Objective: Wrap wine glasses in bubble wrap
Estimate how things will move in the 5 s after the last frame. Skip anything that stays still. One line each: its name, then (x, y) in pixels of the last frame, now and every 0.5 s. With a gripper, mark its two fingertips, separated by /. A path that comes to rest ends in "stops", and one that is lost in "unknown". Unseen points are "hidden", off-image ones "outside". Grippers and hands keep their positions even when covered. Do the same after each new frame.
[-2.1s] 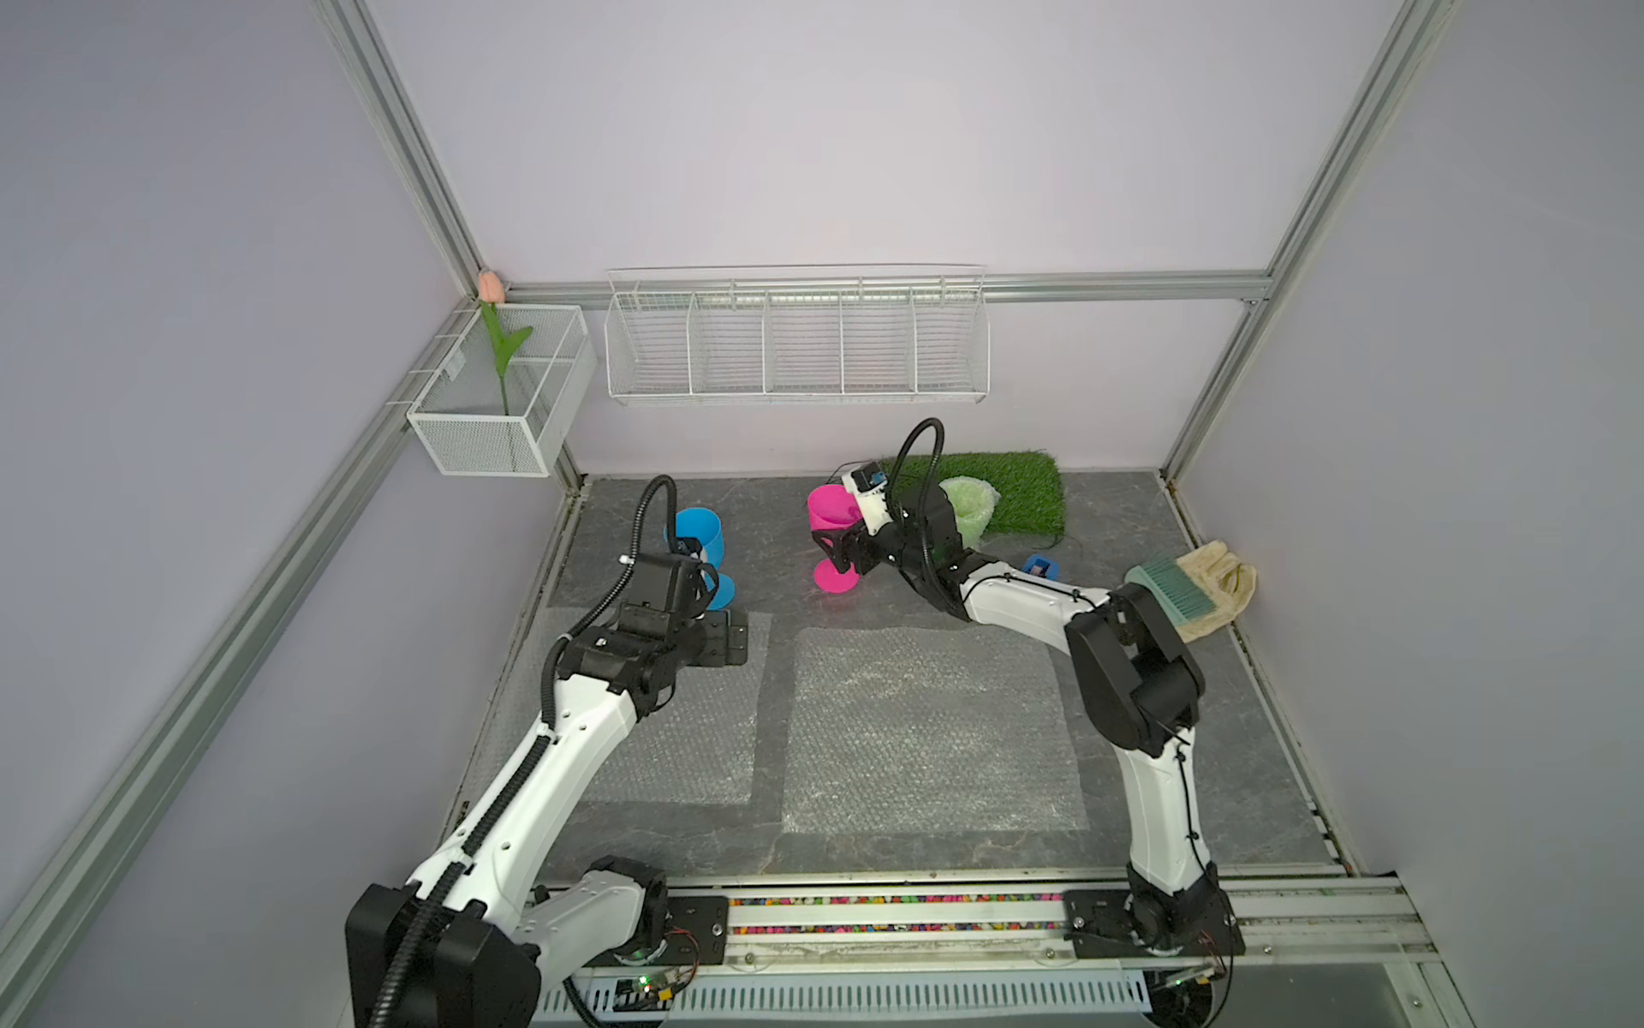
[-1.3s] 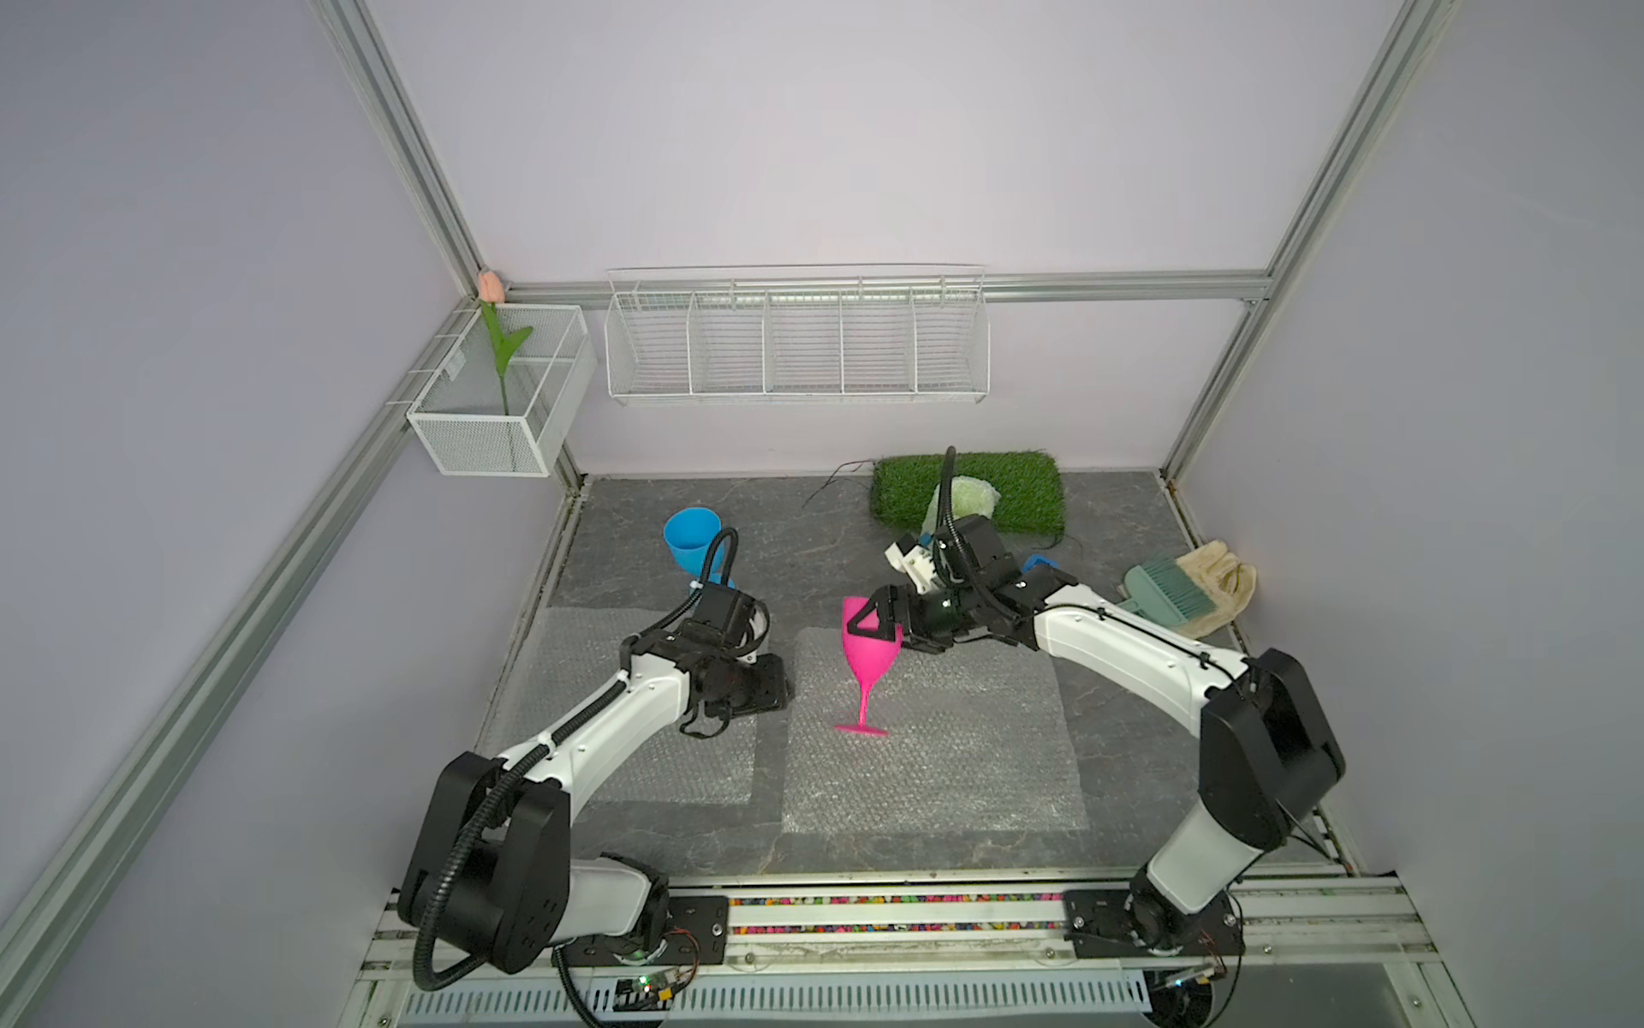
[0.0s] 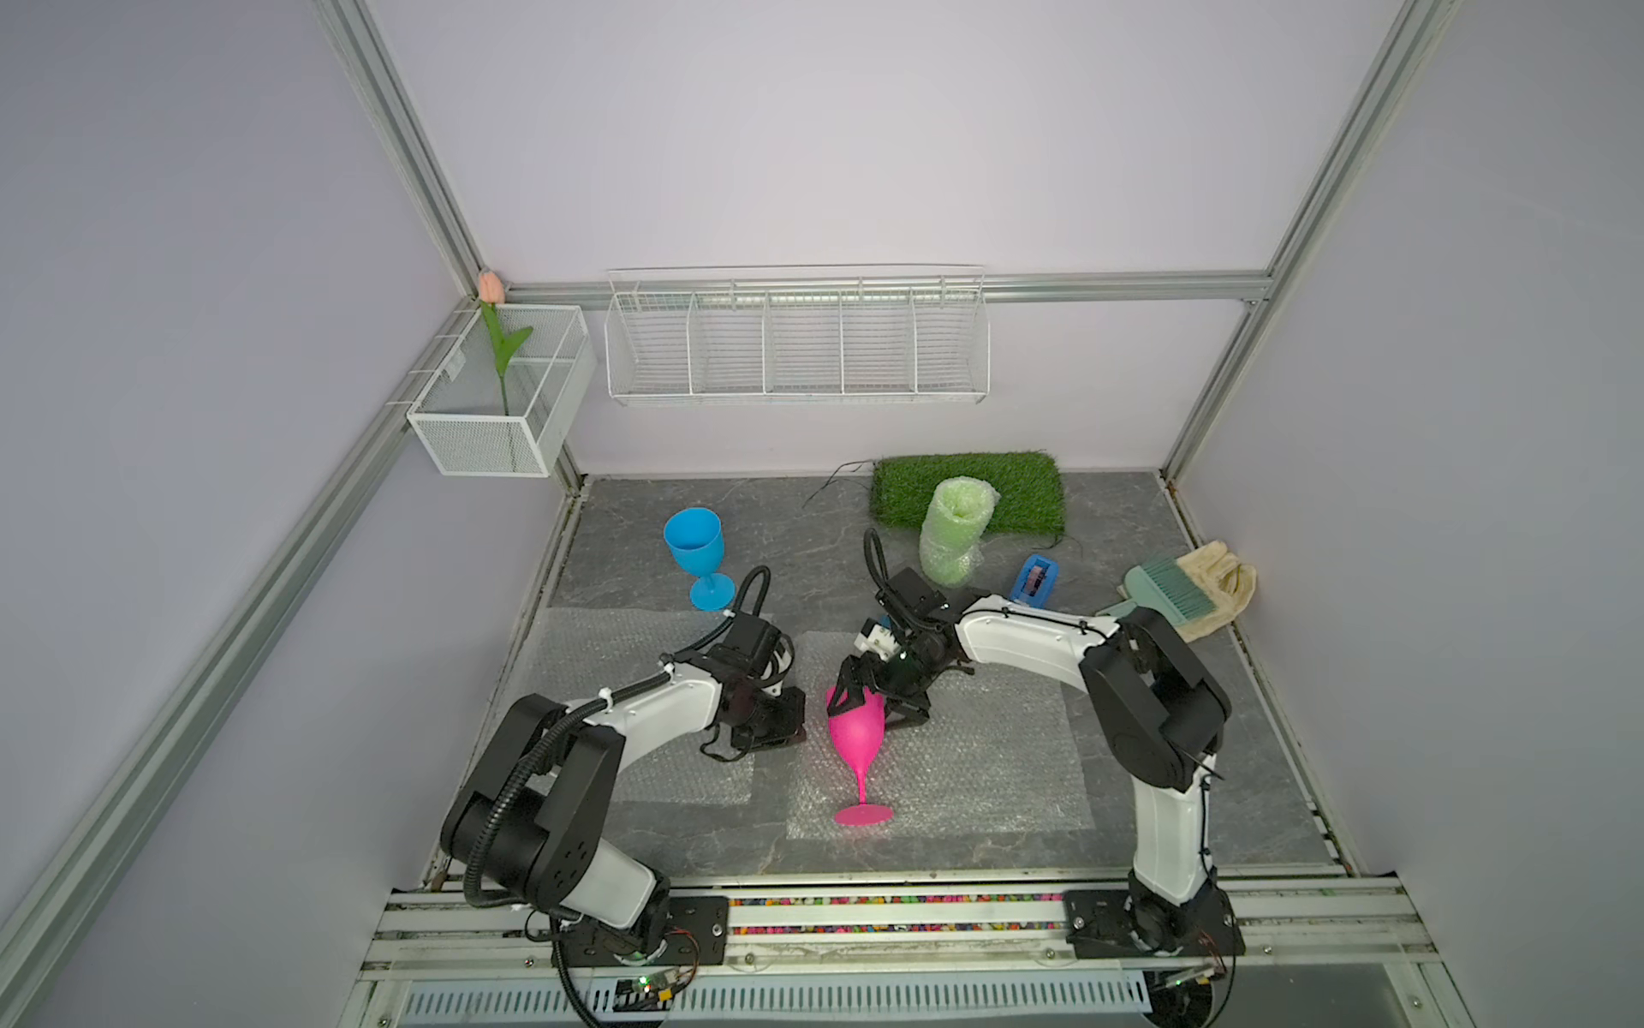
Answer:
pink wine glass: (858, 750) (848, 748) (848, 743) (862, 736) (884, 753) (886, 752) (890, 750) (900, 749) (899, 752) (878, 763) (858, 774)
bubble wrap sheet: (930, 730) (930, 730) (923, 730) (932, 723) (935, 722) (935, 720) (935, 717) (931, 715) (925, 719) (908, 734) (891, 748)
robot's left gripper: (801, 738)/(803, 738) (798, 737)/(799, 737) (804, 719)/(805, 719) (856, 695)/(858, 695) (911, 719)/(913, 719) (918, 713)/(919, 713) (888, 688)/(924, 689) (846, 690)/(911, 687) (852, 700)/(915, 692) (855, 705)/(906, 704) (835, 716)/(874, 711)
robot's right gripper: (830, 710)/(873, 722) (842, 697)/(888, 707) (883, 704)/(913, 706) (889, 717)/(913, 718) (915, 727)/(938, 729) (903, 680)/(920, 688) (909, 673)/(910, 673) (912, 672)/(914, 672) (919, 676)/(921, 677) (925, 674)/(949, 680) (901, 744)/(917, 745)

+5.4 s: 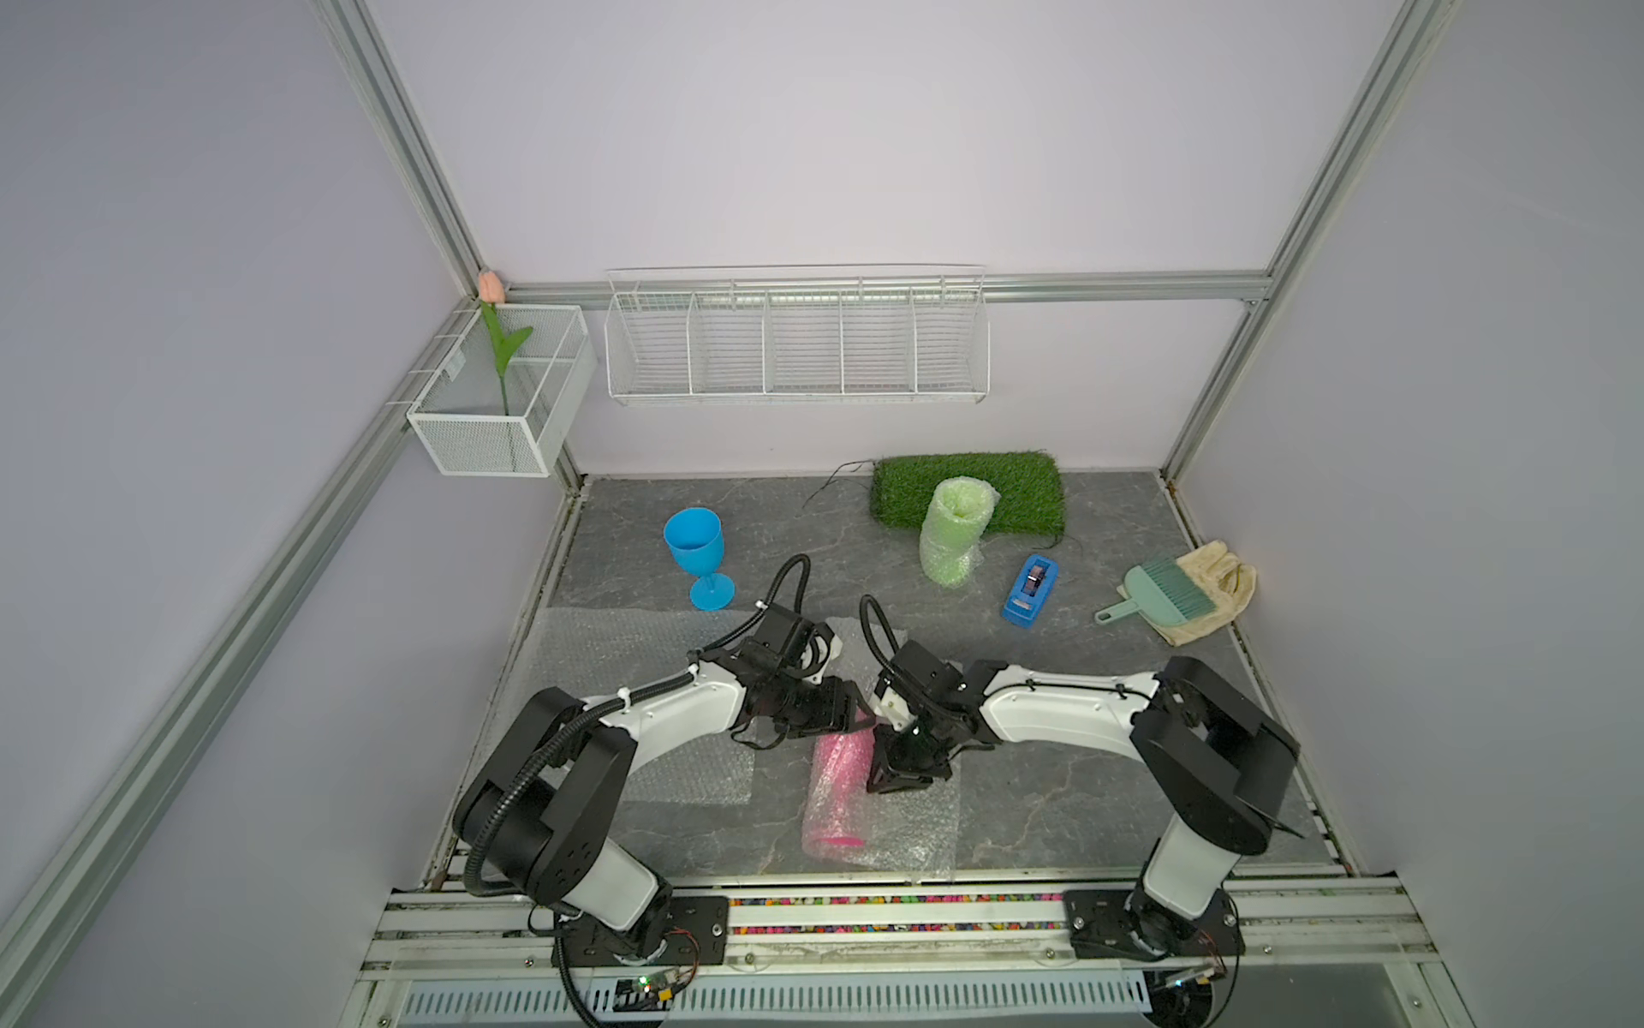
pink wine glass: (840, 784) (828, 773) (817, 758) (816, 750) (823, 748) (827, 748) (829, 746) (841, 746) (850, 747) (862, 745) (871, 742)
bubble wrap sheet: (876, 761) (858, 740) (843, 728) (838, 731) (840, 727) (843, 727) (845, 727) (851, 727) stops
robot's left gripper: (838, 725)/(872, 720) (823, 712)/(858, 708) (795, 686)/(834, 686) (805, 685)/(844, 691) (810, 687)/(847, 691) (812, 687)/(849, 689) (813, 687)/(850, 689) (825, 686)/(859, 685) (827, 689)/(863, 682) (832, 690)/(868, 676) (809, 696)/(867, 674)
robot's right gripper: (864, 784)/(875, 784) (873, 818)/(884, 818) (901, 763)/(914, 765) (881, 763)/(907, 773) (857, 762)/(868, 771) (859, 754)/(872, 764) (864, 757)/(871, 761) (864, 744)/(865, 745) (845, 740)/(871, 743) (851, 759)/(872, 757) (887, 752)/(889, 752)

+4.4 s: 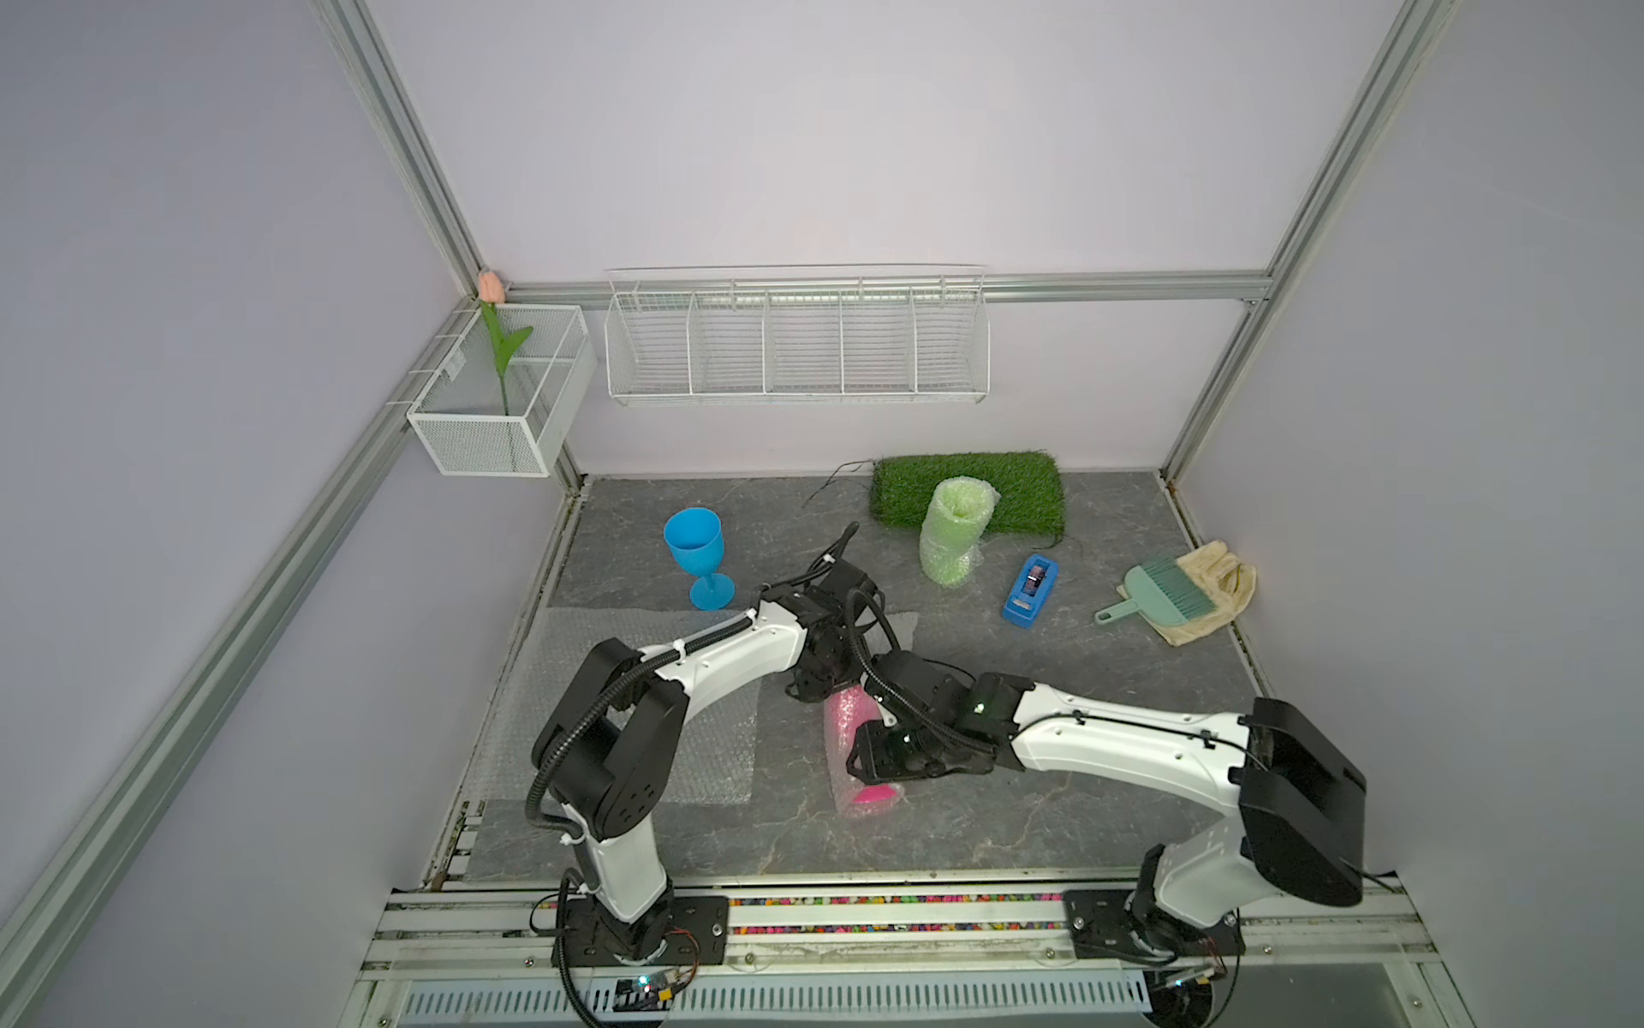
pink wine glass: (860, 745) (869, 742) (881, 739) (905, 734) (904, 738) stops
bubble wrap sheet: (860, 725) (859, 725) (858, 724) (858, 720) (848, 732) (853, 761) (868, 763) (871, 763) (879, 761) (876, 756) (870, 750)
robot's left gripper: (830, 690)/(866, 676) (819, 694)/(870, 674) (767, 689)/(829, 665) (728, 723)/(788, 703) (764, 645)/(805, 656) (837, 682)/(851, 733) (851, 735)/(854, 790) (851, 729)/(854, 777) (857, 748)/(858, 757) (848, 746)/(849, 750) (842, 741)/(842, 743)
robot's right gripper: (847, 761)/(872, 759) (880, 753)/(882, 753) (916, 748)/(917, 746) (952, 737)/(953, 735) (948, 731)/(949, 729) (956, 734)/(956, 731) (964, 721)/(965, 719) (962, 725)/(963, 723) (965, 726)/(966, 724) (977, 714)/(993, 682) (1047, 604)/(1079, 604)

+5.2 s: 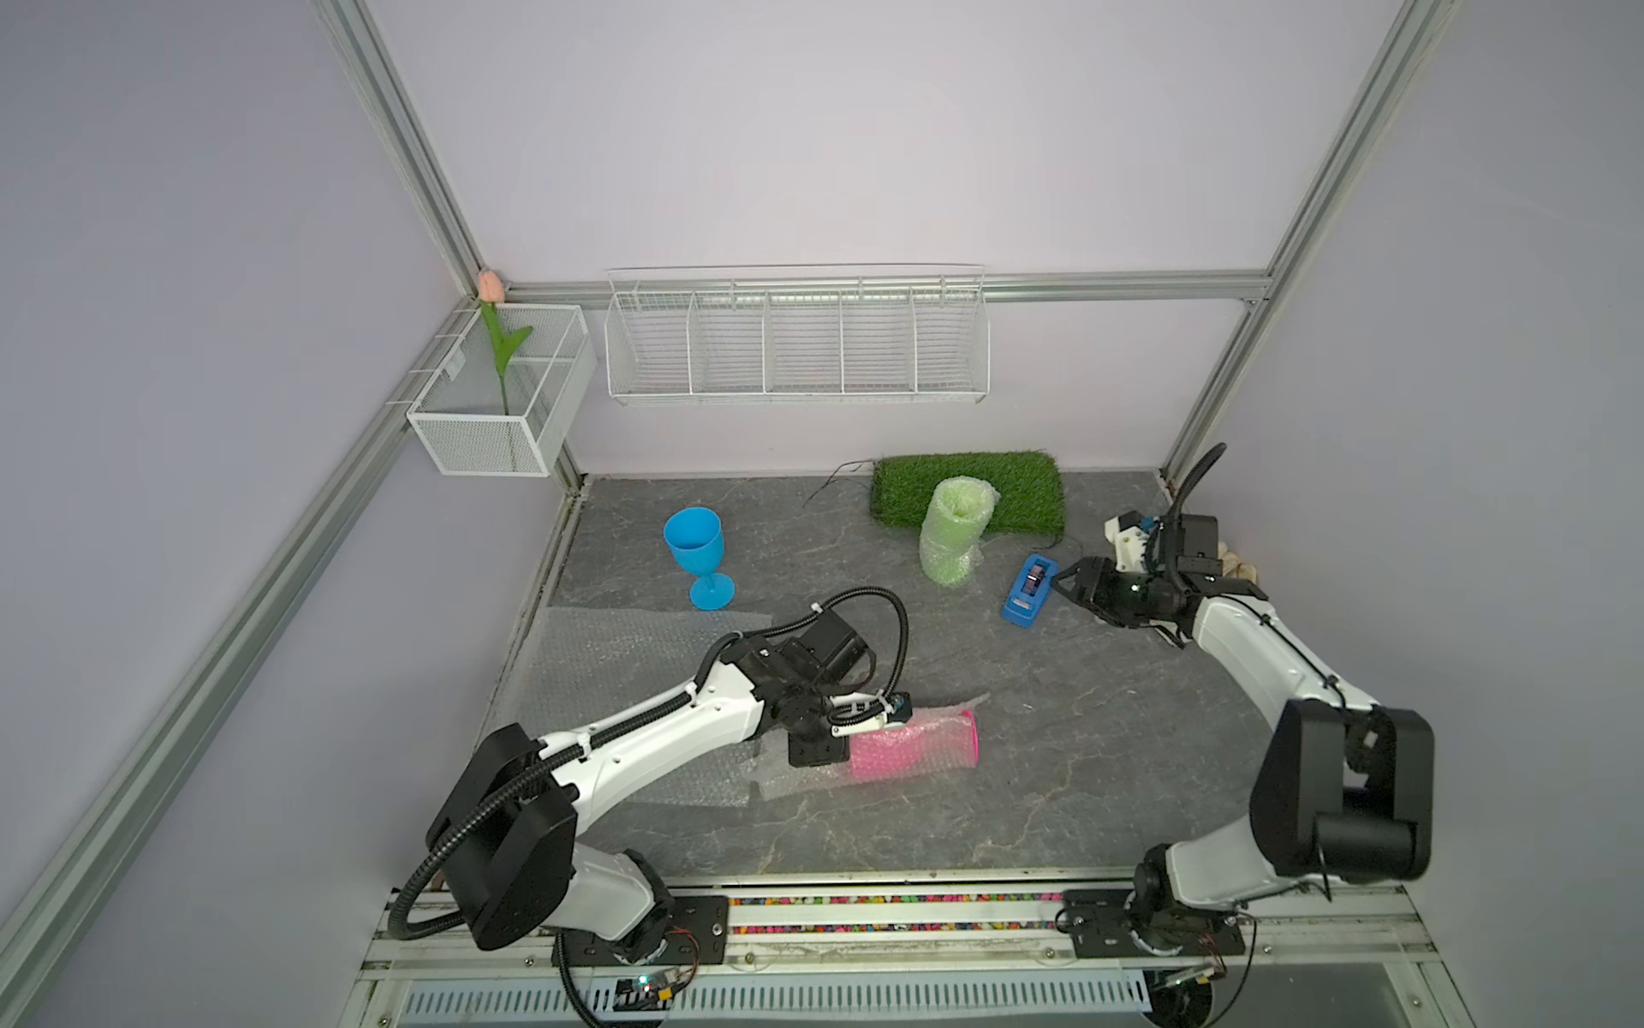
robot's right gripper: (1055, 581)/(1076, 593) (1030, 581)/(1040, 597) (1021, 582)/(1027, 592) (1023, 586)/(1024, 587) (1027, 571)/(1028, 573) (1003, 619)/(1003, 620) (974, 672)/(978, 677) (964, 688)/(977, 703) (1006, 623)/(1023, 645) (1004, 601)/(1017, 620) (1006, 600)/(1011, 607)

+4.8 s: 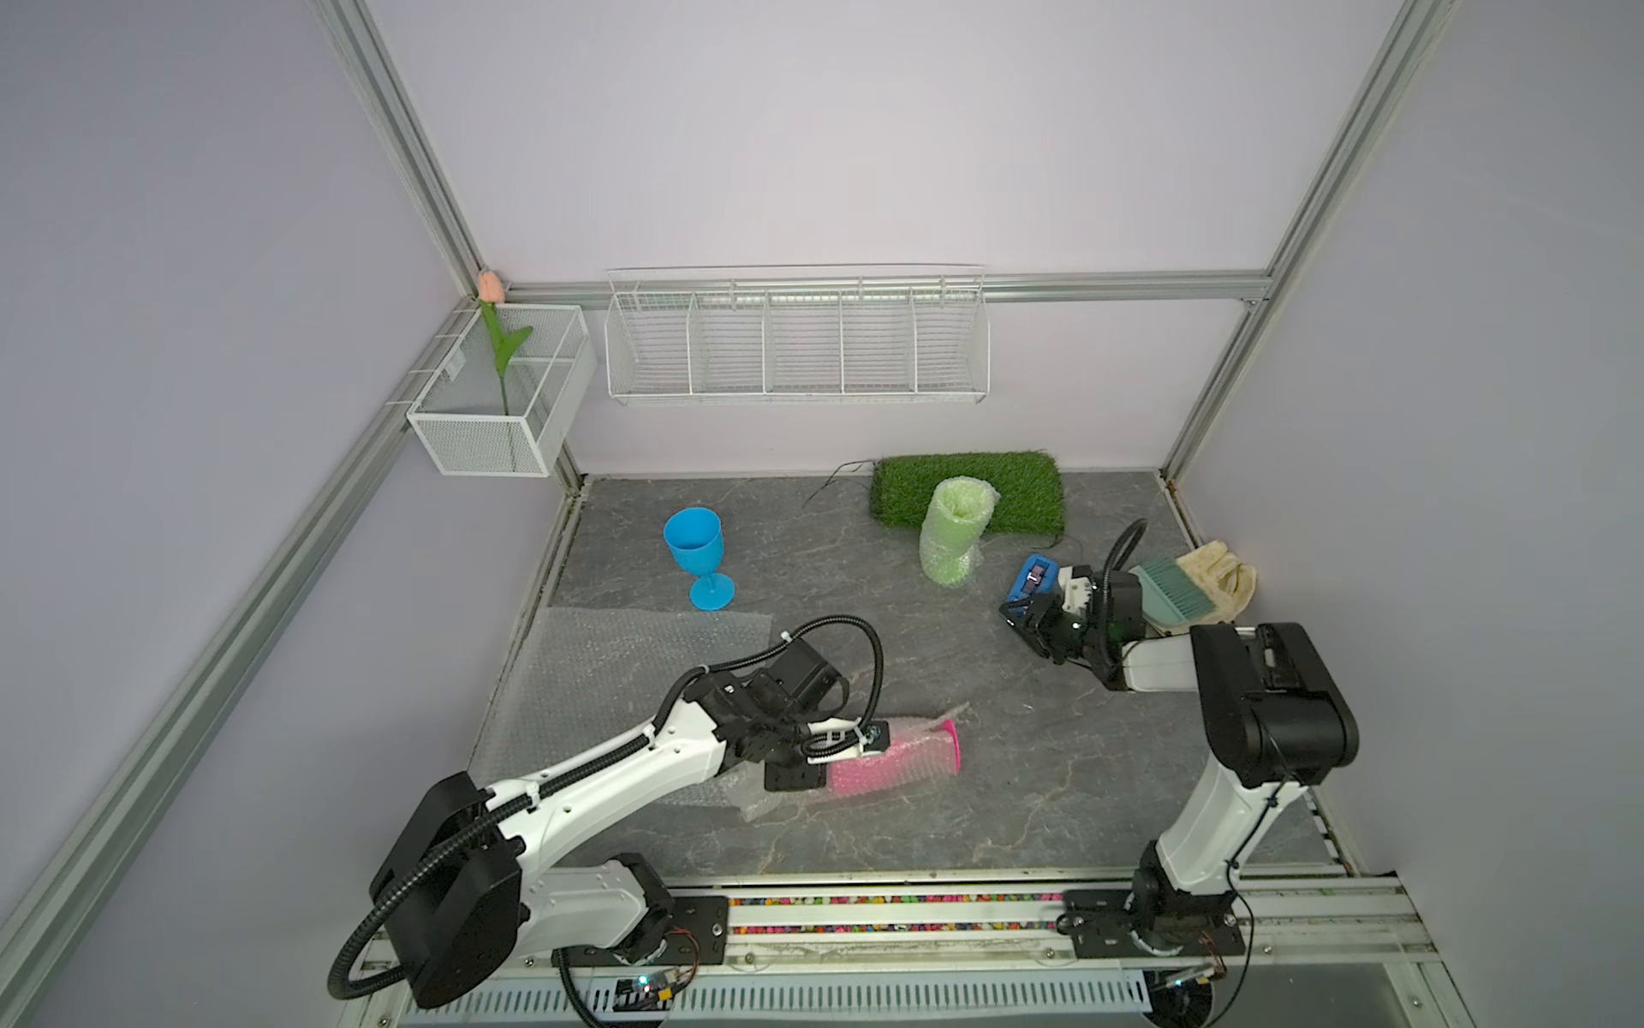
robot's right gripper: (1004, 602)/(1012, 614) (1010, 606)/(1011, 607) (1013, 623)/(1014, 624) (1026, 596)/(1027, 597) (1003, 594)/(1004, 594) (959, 717)/(959, 715) (915, 758)/(915, 756) (895, 715)/(895, 713) (886, 705)/(888, 702) (910, 714)/(928, 693) (935, 708)/(965, 662)

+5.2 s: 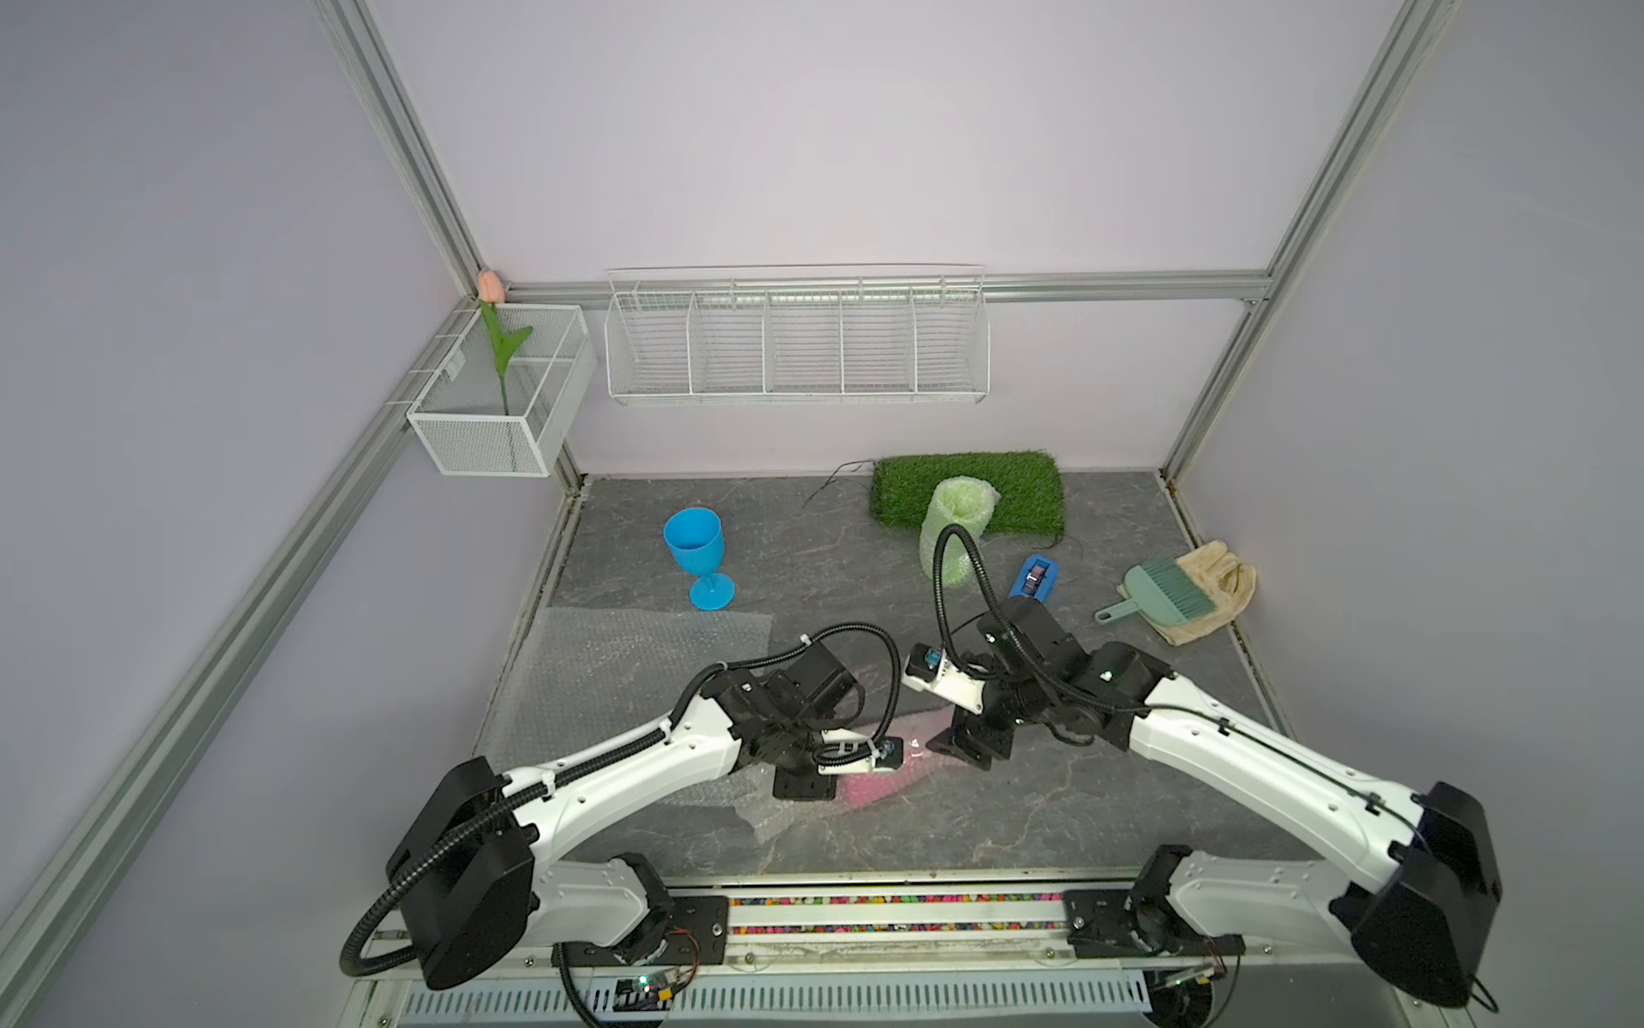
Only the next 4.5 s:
pink wine glass: (902, 761) (903, 762) (907, 766) (917, 722) (915, 712) (915, 733) (911, 752) (891, 758) (870, 755) (878, 753)
bubble wrap sheet: (855, 776) (856, 776) (858, 776) (869, 721) (863, 707) (862, 730) (859, 748) (855, 746) (858, 739) (873, 734)
robot's left gripper: (834, 773)/(834, 775) (834, 773)/(834, 775) (835, 765)/(834, 772) (811, 705)/(819, 761) (752, 686)/(781, 772) (753, 705)/(778, 794) (770, 735)/(780, 787) (784, 748)/(784, 751) (815, 729)/(816, 732) (851, 712)/(851, 714)
robot's right gripper: (930, 741)/(944, 687) (915, 768)/(915, 719) (913, 749)/(913, 745) (941, 704)/(941, 701) (947, 695)/(948, 693) (946, 723)/(946, 720) (949, 738)/(949, 735) (915, 755)/(915, 753) (880, 733)/(880, 730) (889, 727)/(889, 725)

